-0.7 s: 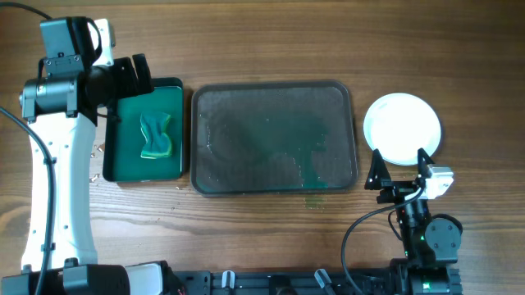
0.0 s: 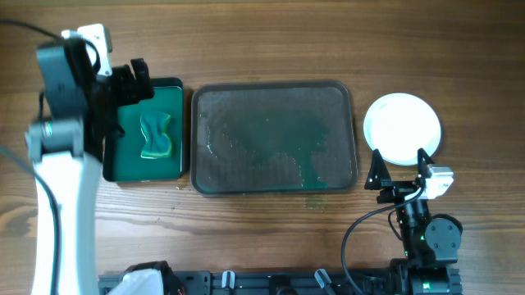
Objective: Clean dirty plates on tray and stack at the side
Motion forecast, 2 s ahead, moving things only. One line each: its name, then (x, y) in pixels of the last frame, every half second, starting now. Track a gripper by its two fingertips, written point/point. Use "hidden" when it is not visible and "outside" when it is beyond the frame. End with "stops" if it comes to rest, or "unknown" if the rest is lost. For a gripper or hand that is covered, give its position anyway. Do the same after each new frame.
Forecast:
robot's left gripper: (97, 75)/(145, 68) (129, 146)/(174, 145) (135, 157)/(178, 156) stops

